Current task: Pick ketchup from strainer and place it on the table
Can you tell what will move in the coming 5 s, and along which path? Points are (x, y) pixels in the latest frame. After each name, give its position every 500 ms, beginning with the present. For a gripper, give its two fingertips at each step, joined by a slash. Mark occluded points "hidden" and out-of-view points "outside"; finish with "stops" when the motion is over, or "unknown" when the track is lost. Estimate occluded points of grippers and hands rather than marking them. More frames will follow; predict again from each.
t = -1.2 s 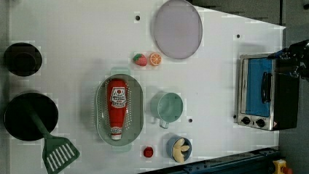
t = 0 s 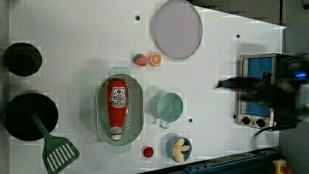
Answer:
red ketchup bottle: (117, 108) (117, 108) (117, 108) (117, 108) (117, 108) (120, 106) (129, 106) (139, 107) (164, 100) (200, 91) (238, 81)
black robot gripper: (215, 87)/(233, 87) (148, 122)/(167, 124) (127, 121)/(145, 122) (117, 113)/(134, 114) (110, 111)/(127, 111) (111, 109)/(127, 110) (119, 109)/(136, 110) (129, 108)/(146, 110) (153, 104)/(172, 105) (190, 93)/(209, 94) (229, 81)/(247, 81)

